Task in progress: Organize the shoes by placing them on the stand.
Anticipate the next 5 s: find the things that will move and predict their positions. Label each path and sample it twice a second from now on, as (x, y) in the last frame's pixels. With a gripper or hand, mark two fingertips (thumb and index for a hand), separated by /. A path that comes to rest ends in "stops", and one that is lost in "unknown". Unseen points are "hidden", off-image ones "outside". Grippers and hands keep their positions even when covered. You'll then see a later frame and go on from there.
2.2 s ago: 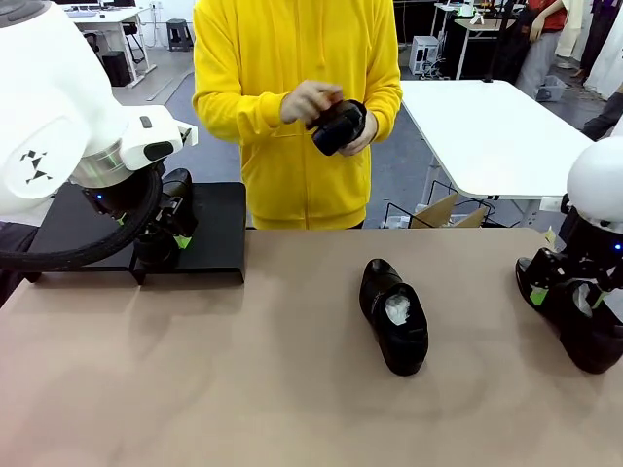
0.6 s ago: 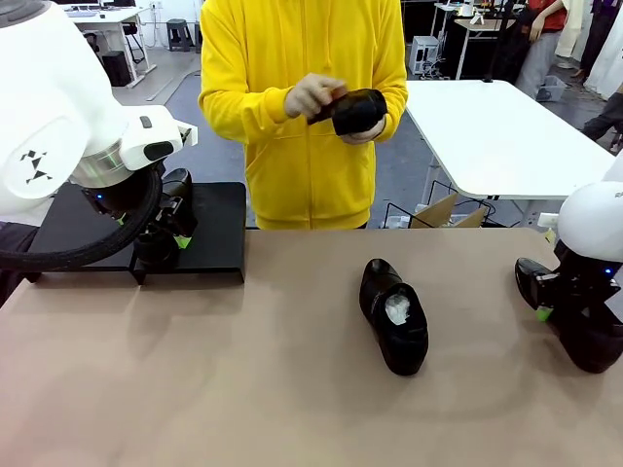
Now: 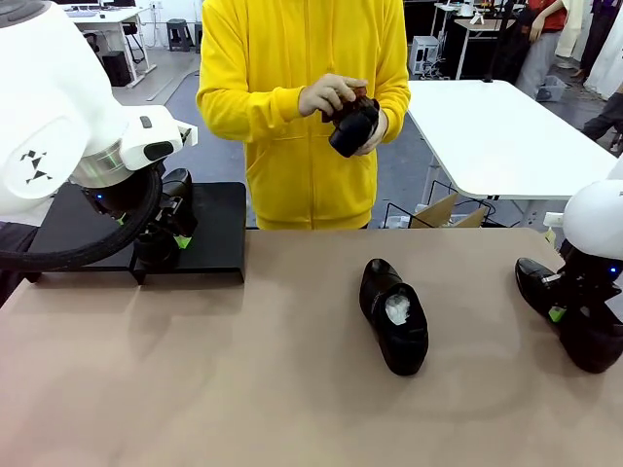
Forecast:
black leather shoe with strap: (571, 314) (586, 280) (598, 260) (590, 266) (532, 261) (406, 291) (325, 321) (310, 349) (293, 359) stops
black leather shoe: (353, 125) (357, 118) (356, 114) (354, 133) (351, 154) (356, 156) (359, 158) (362, 159) (360, 157) (361, 155) (366, 152)
red-brown shoe brush: (344, 104) (338, 103) (333, 102) (338, 106) (345, 135) (345, 139) (346, 142) hidden (354, 145) (357, 143) hidden
hand on the left: (351, 91)/(367, 84) (344, 89)/(357, 80) (334, 94)/(346, 91) (340, 96)/(354, 94) (350, 123)/(370, 123) (349, 128)/(367, 130) (349, 132)/(367, 135) (350, 133)/(369, 136) (356, 135)/(375, 145) (362, 132)/(381, 142) (347, 126)/(364, 133)
hand on the right: (379, 112)/(355, 154) (383, 112)/(356, 145) (380, 111)/(369, 130) (378, 115)/(373, 133) (373, 122)/(376, 147) (375, 128)/(381, 152) (377, 132)/(388, 158) (378, 132)/(396, 163) (374, 130)/(387, 159) (374, 128)/(383, 157) (374, 126)/(386, 149)
robot's right gripper: (558, 319)/(554, 318) (568, 284)/(564, 283) (589, 259)/(584, 258) (591, 264)/(587, 263) (504, 248)/(500, 247) (343, 298)/(339, 297) (300, 329)/(297, 328) (291, 351)/(287, 351) (282, 350)/(264, 347) (297, 345)/(251, 337) (300, 347)/(246, 338)

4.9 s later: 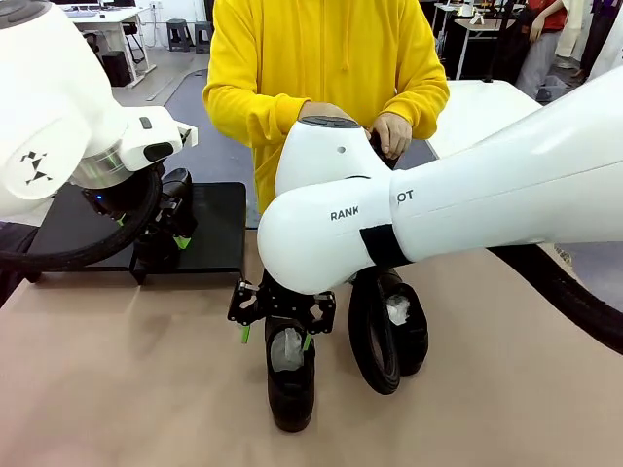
black leather shoe with strap: (290, 361) (290, 361) (290, 361) (290, 361) (290, 361) (290, 361) (290, 361) (290, 361) (291, 360) (291, 360) (266, 304)
black leather shoe: (364, 154) (375, 143) (368, 107) (392, 117) (387, 123) (392, 125) (397, 121) (398, 123) (398, 125) (405, 130) (397, 136)
red-brown shoe brush: hidden hidden hidden (358, 106) (358, 108) (369, 105) (363, 104) (362, 104) (362, 105) (356, 119) (374, 111)
hand on the left: (350, 128)/(369, 136) (332, 117)/(347, 121) (337, 109)/(350, 102) (355, 101)/(371, 93) (358, 96)/(374, 88) (367, 95)/(384, 88) (362, 92)/(378, 85) (364, 93)/(380, 85) (366, 93)/(383, 85) (365, 105)/(382, 100) (386, 97)/(402, 90)
hand on the right: (373, 128)/(386, 153) (381, 118)/(387, 136) outside (406, 114)/(376, 146) (407, 119)/(380, 147) (406, 118)/(370, 150) (409, 123)/(373, 151) (411, 116)/(389, 154) (412, 110)/(405, 157) (419, 107)/(428, 159) (414, 109)/(426, 148)
robot's left gripper: (183, 243)/(136, 227) (183, 243)/(136, 227) (183, 243)/(136, 227) (185, 244)/(138, 229) (247, 304)/(192, 303) (264, 321)/(209, 321) (282, 355)/(228, 360) (278, 369)/(229, 376) (276, 374)/(253, 376) (273, 372)/(271, 372) (242, 310)/(240, 310)
robot's right gripper: (301, 346)/(246, 337) (299, 346)/(245, 337) (323, 335)/(264, 329) (469, 327)/(405, 301) (536, 340)/(479, 294) (550, 336)/(487, 297) (611, 332)/(541, 291) (606, 333)/(536, 292) stops

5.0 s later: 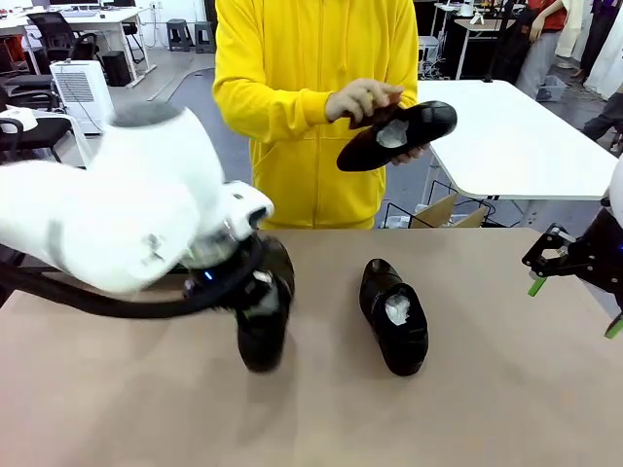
black leather shoe with strap: (266, 304) (215, 220) (213, 213) (211, 205) (214, 215) stops
black leather shoe: (397, 136) (414, 139) (414, 138) (415, 137) (415, 116) (403, 107) (409, 101) (407, 104) (398, 114) (396, 132) (400, 138)
red-brown shoe brush: (374, 111) (364, 133) (367, 124) (370, 115) (364, 107) (371, 103) (381, 97) (374, 97) (370, 95) (366, 111) (373, 117)
hand on the left: (386, 97)/(402, 90) (371, 121)/(389, 117) (371, 113)/(389, 109) (371, 106)/(389, 102) (361, 93)/(377, 100) (372, 87)/(387, 97) (376, 80)/(391, 85) (373, 81)/(388, 84) (368, 80)/(385, 76) (370, 98)/(387, 93) (377, 104)/(396, 101)
hand on the right: (414, 109)/(426, 148) (398, 116)/(436, 155) (407, 114)/(434, 162) (417, 113)/(432, 169) (421, 141)/(399, 123) (410, 138)/(381, 122) (412, 134)/(386, 115) (414, 137)/(389, 114) (413, 138)/(394, 131) (409, 107)/(420, 157) (411, 109)/(422, 157)
robot's left gripper: (242, 310)/(240, 310) (194, 236)/(192, 236) (197, 213)/(195, 213) (197, 215)/(194, 215) (209, 215)/(186, 217) (216, 198)/(172, 201) (217, 206)/(174, 209) (219, 204)/(175, 207) (220, 227)/(168, 235) (214, 249)/(162, 255) (223, 256)/(170, 260)
robot's right gripper: (606, 333)/(536, 293) (606, 333)/(536, 292) (606, 333)/(536, 292) (606, 333)/(536, 292) (606, 333)/(536, 292) (606, 333)/(536, 293) (606, 333)/(536, 293) (606, 333)/(536, 293) (606, 333)/(536, 293) (597, 333)/(526, 294) (536, 332)/(462, 307)

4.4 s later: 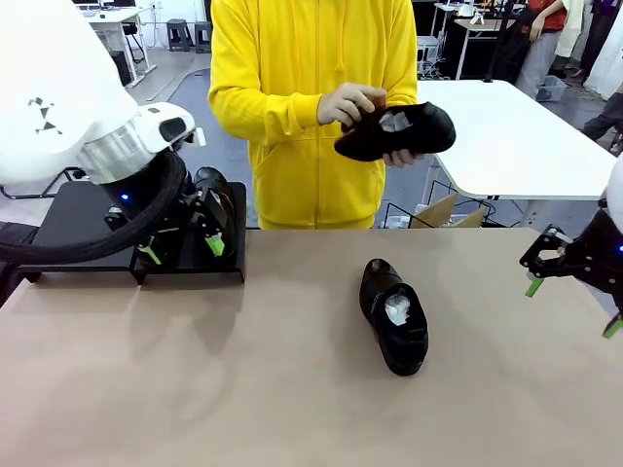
black leather shoe: (394, 316) (394, 316) (394, 316) (394, 316) (394, 316) (394, 316) (396, 316) (395, 317) (402, 320) (417, 312) (405, 321)
black leather shoe: (395, 131) (399, 137) (403, 142) (404, 145) (396, 142) (396, 133) (399, 121) (404, 112) (406, 110) (390, 134) (397, 140)
red-brown shoe brush: (365, 110) (372, 116) (378, 122) (384, 125) (388, 114) (374, 111) (376, 105) (380, 106) (367, 113) (381, 110) (327, 143)
hand on the left: (369, 96)/(386, 91) (376, 103)/(394, 99) (383, 109)/(403, 107) (389, 111)/(410, 111) (393, 99)/(411, 94) (376, 99)/(392, 94) (374, 92)/(389, 95) (377, 90)/(390, 101) (370, 98)/(377, 113) (386, 95)/(401, 93) (334, 131)/(340, 141)
hand on the right: (409, 106)/(420, 157) (411, 108)/(422, 157) (412, 111)/(424, 158) (414, 113)/(426, 158) (414, 115)/(424, 156) (414, 110)/(426, 158) (408, 131)/(398, 138) (407, 143)/(385, 127) (417, 141)/(396, 127) (409, 121)/(405, 147) (395, 116)/(408, 157)
robot's left gripper: (219, 252)/(167, 258) (222, 256)/(170, 260) (223, 256)/(170, 260) (223, 256)/(170, 260) (223, 256)/(170, 260) (223, 256)/(170, 260) (223, 256)/(170, 260) (223, 256)/(170, 260) (223, 256)/(170, 260) (223, 255)/(170, 259) (208, 247)/(155, 251)
robot's right gripper: (604, 333)/(534, 293) (543, 331)/(470, 304) (492, 337)/(427, 324) (468, 310)/(414, 310) (454, 303)/(405, 302) (445, 309)/(404, 309) (431, 313)/(414, 313) (417, 315)/(414, 315) (422, 320)/(419, 320) (443, 310)/(439, 310) (443, 320)/(439, 319)

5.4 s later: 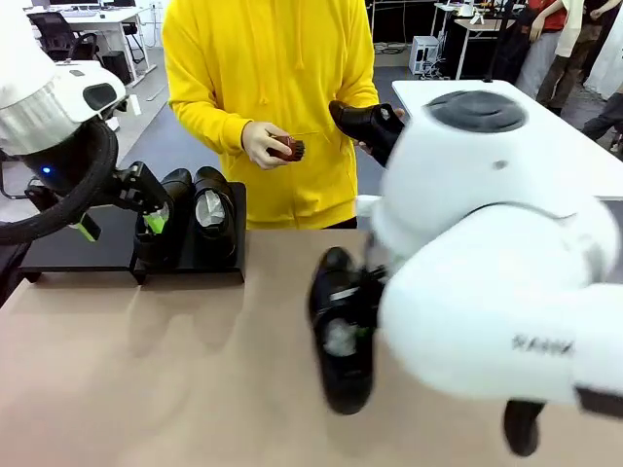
black leather shoe: (342, 331) (281, 355) (235, 377) stops
black leather shoe: (378, 131) (392, 172) (428, 238) (456, 295) (457, 305) (458, 310) (458, 310) (458, 310) hidden hidden hidden
red-brown shoe brush: (286, 149) (292, 155) (300, 160) (302, 161) (304, 163) (303, 163) (300, 161) (297, 162) (304, 164) (312, 165) (307, 168)
hand on the left: (288, 135)/(291, 152) (294, 141)/(297, 158) (304, 147)/(305, 165) (307, 149)/(304, 167) (309, 151)/(304, 169) (309, 151)/(304, 168) (304, 150)/(301, 165) (300, 151)/(299, 169) (307, 154)/(306, 176) (311, 157)/(311, 180) (306, 160)/(304, 183)
hand on the right: (398, 111)/(367, 148) (399, 148)/(407, 176) (420, 211)/(460, 236) (453, 245)/(481, 274) (456, 254)/(478, 273) (440, 248)/(456, 261) (392, 223)/(403, 233) (364, 207)/(372, 217) outside (385, 210)/(393, 224) (384, 207)/(391, 223)
robot's left gripper: (159, 229)/(101, 234) (168, 234)/(111, 238) (168, 233)/(112, 237) (168, 233)/(112, 237) (168, 233)/(112, 237) (168, 233)/(112, 237) (168, 233)/(112, 237) (168, 233)/(112, 237) (168, 233)/(111, 237) (190, 309)/(127, 312) (200, 338)/(137, 346)
robot's right gripper: (369, 331)/(366, 331) (285, 361)/(282, 361) (257, 376)/(249, 375) (262, 374)/(226, 369) (285, 393)/(224, 381) (285, 391)/(225, 379) (285, 391)/(225, 379) (293, 390)/(232, 379) (408, 369)/(339, 352) (405, 375)/(336, 359) (403, 372)/(335, 356)

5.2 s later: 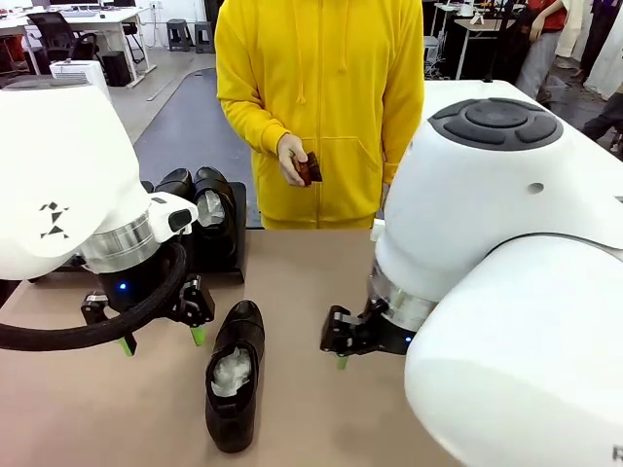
black leather shoe: (235, 377) (235, 377) (235, 377) (235, 377) (235, 377) (238, 375) (236, 372) (214, 344) (123, 256) (52, 186) (59, 191)
hand on the left: (306, 161)/(304, 184) (309, 160)/(306, 184) (310, 160)/(307, 185) (312, 161)/(309, 185) (314, 161)/(311, 185) (316, 161)/(313, 185) stops
hand on the right: (384, 208)/(390, 224) (382, 226)/(393, 230) stops
robot's left gripper: (198, 341)/(136, 348) (248, 357)/(186, 360) (286, 369)/(226, 378) (304, 376)/(248, 379) (298, 382)/(248, 385) (281, 386)/(258, 387) (261, 387)/(259, 387) (251, 361)/(248, 361) (150, 260)/(147, 260) (68, 197)/(65, 197) (83, 208)/(80, 208)
robot's right gripper: (410, 375)/(341, 360) (470, 372)/(403, 340) stops

